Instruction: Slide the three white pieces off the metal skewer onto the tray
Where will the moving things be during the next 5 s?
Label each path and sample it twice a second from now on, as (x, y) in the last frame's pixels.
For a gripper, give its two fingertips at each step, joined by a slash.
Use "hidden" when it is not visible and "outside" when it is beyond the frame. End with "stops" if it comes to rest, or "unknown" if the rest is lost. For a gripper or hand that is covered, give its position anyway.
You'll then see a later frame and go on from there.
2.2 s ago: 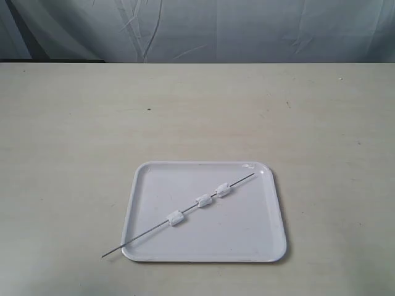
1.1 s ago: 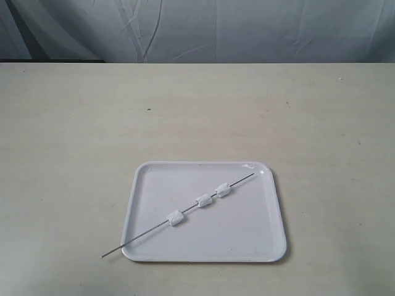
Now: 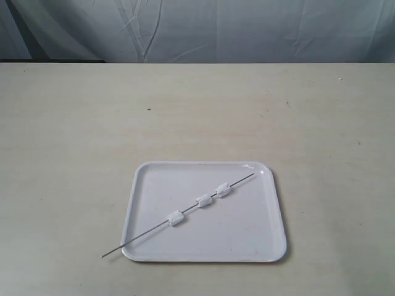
metal skewer: (178, 215) (178, 215) (178, 215) (178, 215) (178, 215) (178, 215) (178, 215) (177, 214) (177, 213) (172, 202) (161, 189)
soft white piece: (223, 190) (223, 190) (223, 190) (223, 190) (223, 190) (223, 190) (223, 190) (223, 189) (223, 189) (216, 172) (203, 150)
soft white piece: (204, 200) (204, 200) (204, 200) (204, 200) (204, 200) (204, 200) (204, 200) (204, 200) (203, 199) (198, 184) (188, 165)
soft white piece: (176, 218) (176, 218) (176, 218) (176, 218) (176, 218) (176, 218) (176, 217) (175, 216) (175, 216) (170, 204) (161, 189)
robot's left gripper: outside outside outside (141, 94)/(151, 96) (132, 191)/(141, 206) (132, 215)/(143, 242) (139, 223)/(151, 247) (141, 220)/(152, 242) (145, 227)/(149, 235) (155, 219)/(155, 220) (138, 213)/(139, 214)
robot's right gripper: outside outside outside (292, 91)/(292, 91) (290, 135)/(290, 135) (285, 135)/(285, 135) (274, 136)/(274, 136) (269, 137)/(269, 137) (264, 131)/(264, 131) (248, 161)/(269, 152) (217, 140)/(239, 147)

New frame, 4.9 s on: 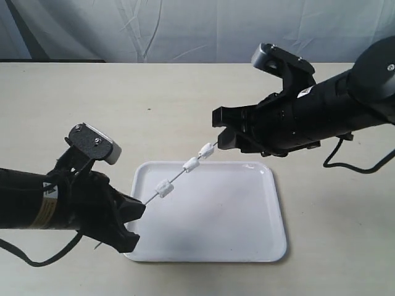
metal skewer: (164, 189) (150, 189) (147, 183) (155, 195) (158, 196) (158, 196) (156, 199) (148, 213) (135, 223) (130, 207) (142, 200)
soft white piece: (207, 150) (190, 146) (186, 133) (197, 144) (200, 145) (199, 145) (198, 144) (208, 141) (221, 148) (211, 188) (211, 194)
soft white piece: (191, 165) (176, 161) (172, 151) (183, 163) (187, 162) (187, 161) (183, 163) (174, 178) (158, 191) (153, 175) (165, 169)
soft white piece: (164, 189) (151, 189) (147, 182) (157, 194) (160, 194) (160, 194) (158, 197) (148, 212) (132, 226) (129, 209) (142, 200)
robot's left gripper: (140, 212)/(141, 213) (129, 212)/(130, 212) (122, 216)/(123, 217) (134, 224)/(134, 225) (138, 227)/(139, 228) (137, 225)/(138, 225) (137, 225)/(138, 225) (128, 251)/(129, 252) (107, 262)/(108, 263) (103, 244)/(104, 244) (126, 229)/(127, 229)
robot's right gripper: (218, 141)/(241, 145) (209, 144)/(229, 154) (193, 147)/(211, 157) (192, 149)/(210, 158) (189, 135)/(206, 145) (189, 135)/(205, 145) (194, 138)/(201, 142) (200, 137)/(207, 141) (220, 137)/(227, 141) (203, 181)/(214, 185) (171, 171)/(188, 180)

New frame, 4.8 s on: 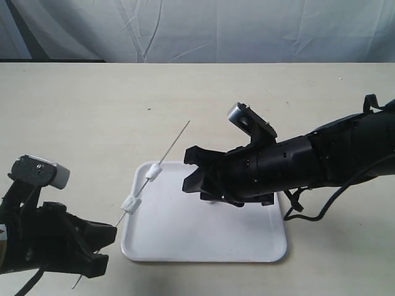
metal skewer: (131, 205) (159, 194) (160, 193) (155, 202) (147, 223) (137, 240) (134, 225) (136, 197) (140, 181) (156, 178) (163, 185)
soft white piece: (154, 172) (183, 164) (182, 163) hidden hidden (212, 144) (214, 154) (199, 194) hidden hidden (201, 188)
soft white piece: (131, 205) (159, 194) (160, 195) (153, 207) (142, 230) (132, 245) (133, 226) (135, 199) (135, 184) hidden hidden
robot's left gripper: (110, 238)/(111, 238) (140, 225)/(140, 226) (141, 226)/(142, 227) (135, 241)/(136, 241) (123, 276)/(123, 277) (107, 289)/(108, 290) (114, 252)/(115, 253) (110, 233)/(111, 234) (122, 214)/(123, 215) (141, 214)/(142, 215) (142, 222)/(143, 222)
robot's right gripper: (184, 184)/(202, 192) (168, 160)/(185, 168) (175, 160)/(182, 164) (176, 157)/(182, 160) (189, 148)/(195, 151) (219, 135)/(224, 137) (210, 149)/(214, 150) (185, 188)/(201, 193) (152, 191)/(167, 194) (149, 186)/(164, 190) (155, 179)/(162, 180)

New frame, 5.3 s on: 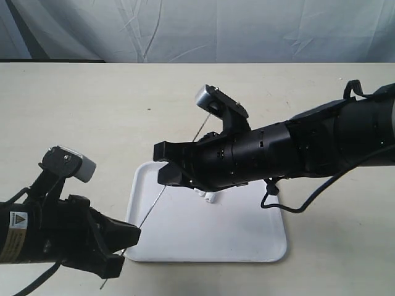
metal skewer: (158, 197) (143, 227) (131, 243) (133, 222) (145, 187) (165, 192) (171, 193) stops
soft white piece: hidden hidden hidden hidden (210, 197) (203, 216) (196, 223) stops
robot's left gripper: (135, 239)/(136, 240) (114, 287)/(114, 288) outside (106, 243)/(107, 244) (127, 212)/(128, 213) (147, 212)/(148, 212) (152, 215)/(156, 217) (141, 199)/(162, 211) outside outside outside
robot's right gripper: (163, 175)/(170, 176) (174, 160)/(181, 162) (195, 123)/(203, 124) (206, 165)/(213, 167) (209, 195)/(216, 196) (203, 198)/(220, 201) (204, 187)/(224, 191) (216, 152)/(237, 151) (373, 73)/outside (393, 136)/outside outside

